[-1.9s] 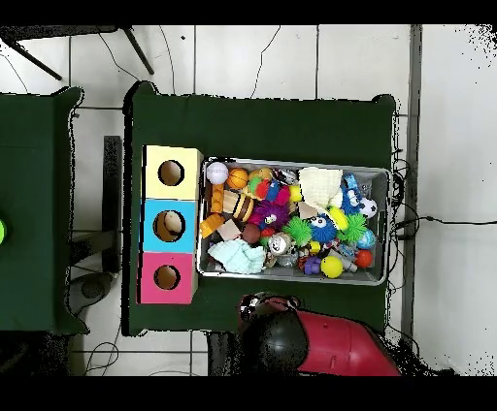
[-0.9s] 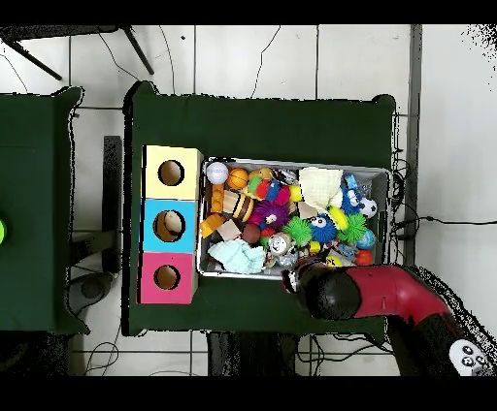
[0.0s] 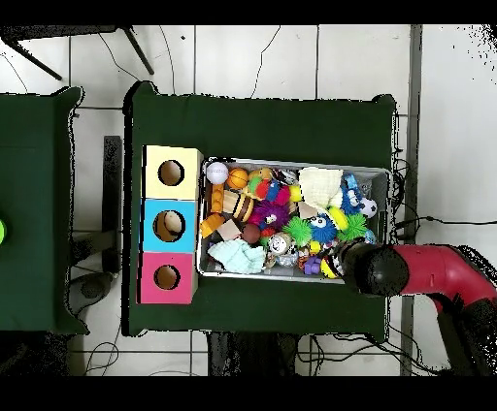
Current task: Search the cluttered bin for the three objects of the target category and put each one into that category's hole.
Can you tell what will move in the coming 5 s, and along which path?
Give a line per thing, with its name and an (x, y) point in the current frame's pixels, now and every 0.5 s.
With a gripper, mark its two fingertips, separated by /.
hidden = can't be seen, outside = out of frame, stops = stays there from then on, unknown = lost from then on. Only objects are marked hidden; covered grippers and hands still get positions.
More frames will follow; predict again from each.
gripper: (336, 255)/(349, 247) (343, 249)/(356, 240) (351, 242)/(363, 233) (356, 243)/(366, 232) (354, 249)/(363, 238) (353, 250)/(362, 239) (344, 252)/(353, 241) (347, 250)/(351, 244) (349, 250)/(349, 250) (362, 252)/(362, 252) (375, 254)/(375, 254)

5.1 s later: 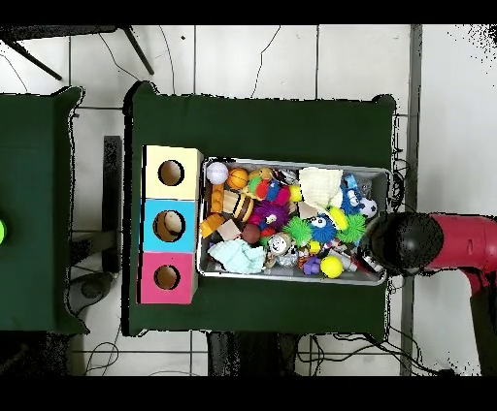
gripper: (374, 253)/(374, 253) (341, 250)/(341, 250) (281, 247)/(281, 247) (218, 226)/(218, 226) (178, 225)/(178, 225) (166, 230)/(166, 230) (166, 233)/(166, 233) (164, 231)/(164, 231) (170, 229)/(170, 229) (193, 227)/(193, 227) (233, 215)/(233, 215)

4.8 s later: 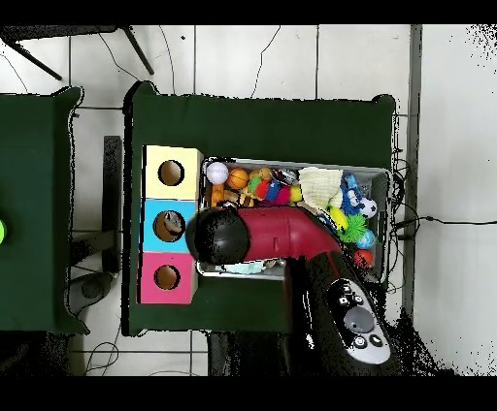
gripper: (221, 220)/(221, 220) (265, 207)/(265, 207) (319, 186)/(319, 186) (345, 150)/(345, 150) (348, 130)/(348, 130) (350, 131)/(350, 131) (361, 134)/(361, 134) (367, 133)/(367, 133) (367, 140)/(367, 140) (370, 147)/(370, 147) (368, 150)/(368, 150)

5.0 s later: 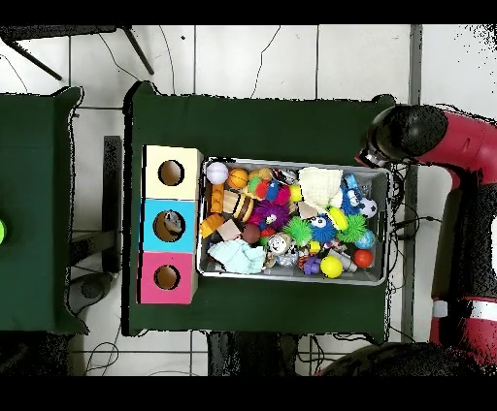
gripper: (368, 150)/(368, 150) (367, 151)/(367, 151) (362, 156)/(362, 156) (354, 165)/(356, 159) (352, 170)/(358, 157) (352, 172)/(358, 158) (357, 177)/(363, 164) (365, 184)/(371, 171) (368, 187)/(374, 174) (367, 189)/(373, 175) (363, 197)/(369, 184)

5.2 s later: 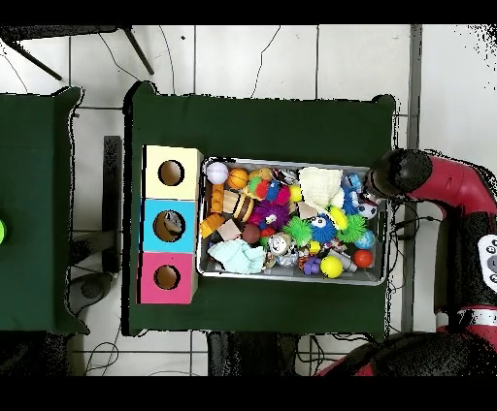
light blue plush animal: (353, 184) (356, 181) (358, 184) (361, 184) (363, 184) (349, 181) (347, 178) (346, 181) (344, 184) (339, 186) (290, 202)
blue spiky ball with eyes: (348, 202) (348, 201) (348, 201) (349, 201) (349, 201) (346, 201) (344, 199) (344, 202) (348, 203) (348, 202) (346, 191)
gripper: (365, 197)/(371, 185) (367, 192)/(374, 180) (364, 192)/(371, 181) (369, 191)/(372, 185) (368, 191)/(372, 186) (355, 189)/(357, 185) (353, 185)/(356, 181) (356, 188)/(358, 185) (353, 188)/(355, 184) (346, 191)/(348, 187) (328, 204)/(328, 204)

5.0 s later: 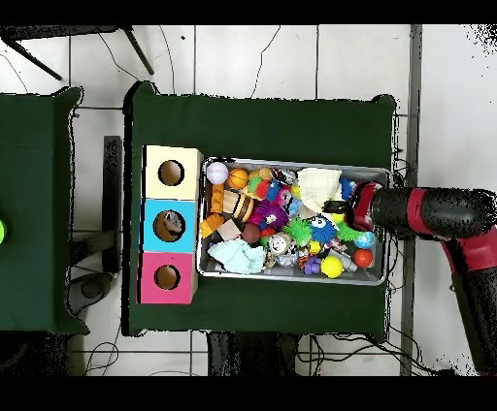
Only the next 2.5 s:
gripper: (322, 208)/(322, 208) (291, 223)/(291, 223) (270, 221)/(270, 221) (269, 215)/(269, 215) (280, 220)/(280, 220) (280, 217)/(280, 216)

